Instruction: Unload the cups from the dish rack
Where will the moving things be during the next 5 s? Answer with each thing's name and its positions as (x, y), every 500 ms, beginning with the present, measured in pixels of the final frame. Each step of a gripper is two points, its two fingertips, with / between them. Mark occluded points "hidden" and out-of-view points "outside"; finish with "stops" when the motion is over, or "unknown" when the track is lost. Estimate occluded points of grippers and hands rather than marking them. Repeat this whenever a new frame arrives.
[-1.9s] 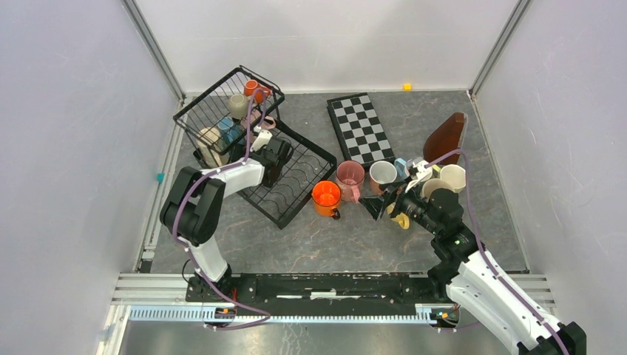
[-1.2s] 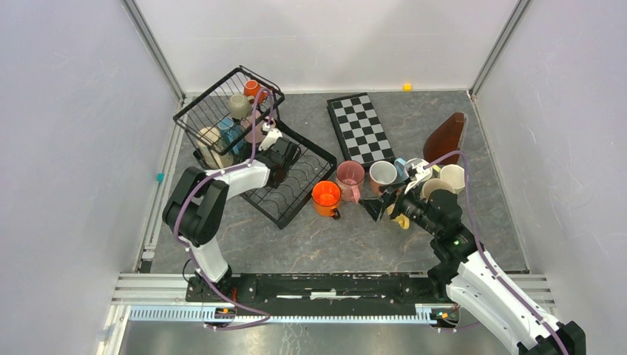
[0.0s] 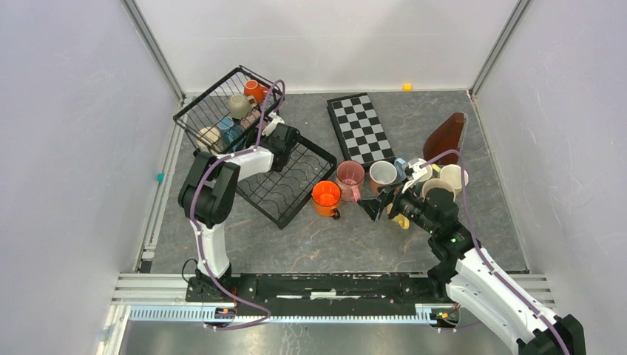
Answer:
robot's left gripper: (236, 150)/(250, 154) (233, 149)/(243, 152) (230, 147)/(238, 149) (230, 146)/(237, 149) (234, 151)/(239, 153) (239, 157)/(244, 157) (236, 152)/(245, 153) stops
robot's right gripper: (358, 200)/(376, 189) (357, 203)/(376, 192) (356, 208)/(374, 198) (355, 207)/(373, 197) (355, 208)/(372, 197) (354, 208)/(371, 197) (354, 207)/(370, 196) (353, 208)/(369, 196) (353, 210)/(369, 199) (353, 212)/(368, 201) (360, 205)/(379, 197)

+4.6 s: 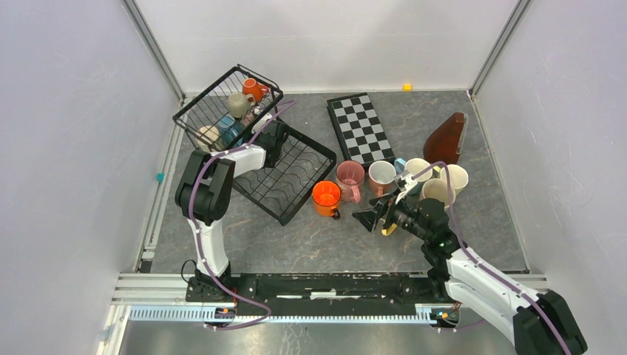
robot's left gripper: (239, 150)/(243, 150) (239, 150)/(244, 151) (240, 150)/(245, 151) (241, 150)/(247, 151) (246, 148)/(251, 149) (242, 139)/(249, 141) (240, 137)/(247, 139) (236, 140)/(243, 142) (233, 144)/(240, 145) stops
robot's right gripper: (353, 212)/(369, 201) (362, 204)/(382, 196) (366, 206)/(387, 199) (365, 200)/(386, 191) (364, 202)/(384, 192) (363, 201)/(383, 192) (362, 200)/(382, 190) (362, 203)/(382, 194) stops

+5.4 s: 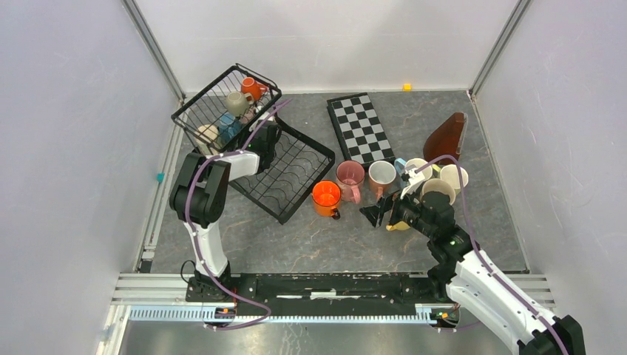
robot's left gripper: (231, 144)/(238, 146) (237, 148)/(241, 149) (238, 150)/(241, 151) (237, 146)/(244, 148) (235, 151)/(242, 152) (254, 150)/(262, 150) (266, 176)/(273, 176) (269, 198)/(271, 197) (276, 201)/(277, 201) (277, 202)/(277, 202) (278, 211)/(278, 211)

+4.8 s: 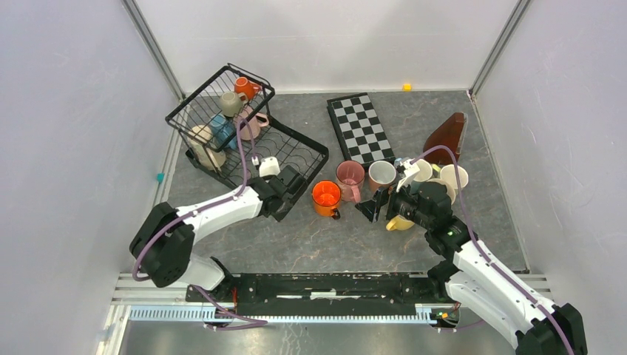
black wire dish rack: (246, 142) (248, 150) (248, 154) stops
small orange cup: (246, 87) (250, 95) (251, 98) stops
robot's left gripper: (278, 207)/(278, 207) (276, 219)/(276, 219) (267, 219)/(267, 219) (257, 165)/(264, 165) (264, 143)/(265, 143) (265, 129)/(265, 129) (262, 124)/(262, 124) (261, 124)/(261, 124) (257, 137)/(257, 137) (257, 135)/(257, 135) (251, 142)/(251, 142)

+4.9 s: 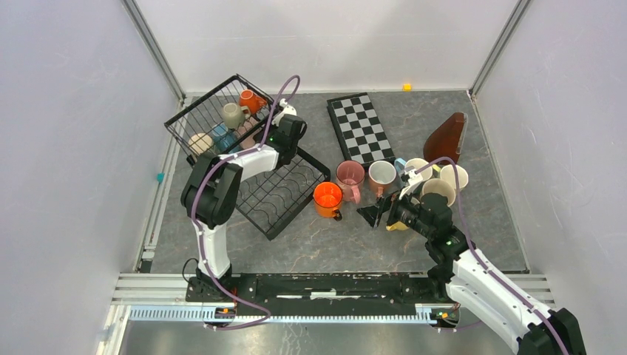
robot's left gripper: (254, 137)/(254, 137) (239, 155)/(239, 155) (232, 155)/(236, 156) (227, 154)/(233, 155) (225, 155)/(233, 156) (225, 155)/(230, 156) (226, 157)/(230, 158) (221, 158)/(230, 159) (226, 159)/(228, 159) (232, 157)/(233, 158) (232, 157)/(233, 157)

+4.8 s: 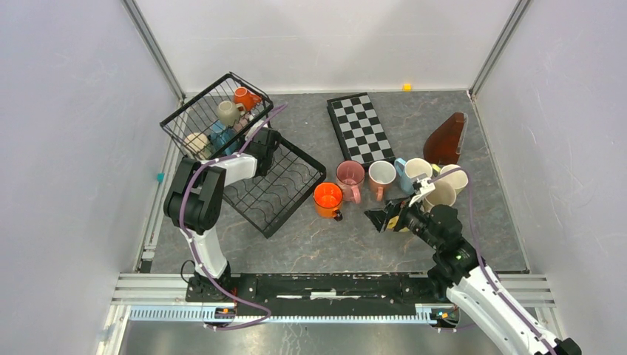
robot's left gripper: (232, 157)/(233, 158) (232, 157)/(233, 157) (229, 151)/(235, 152) (223, 146)/(236, 149) (220, 148)/(234, 151) (221, 151)/(231, 153) (215, 164)/(226, 166) (207, 173)/(220, 175) (205, 175)/(219, 175) (219, 173)/(233, 172) (207, 172)/(222, 165)
robot's right gripper: (365, 210)/(384, 202) (366, 199)/(385, 189) (358, 190)/(376, 178) (357, 192)/(374, 178) (360, 203)/(376, 190) (361, 203)/(377, 190) (361, 206)/(377, 193) stops

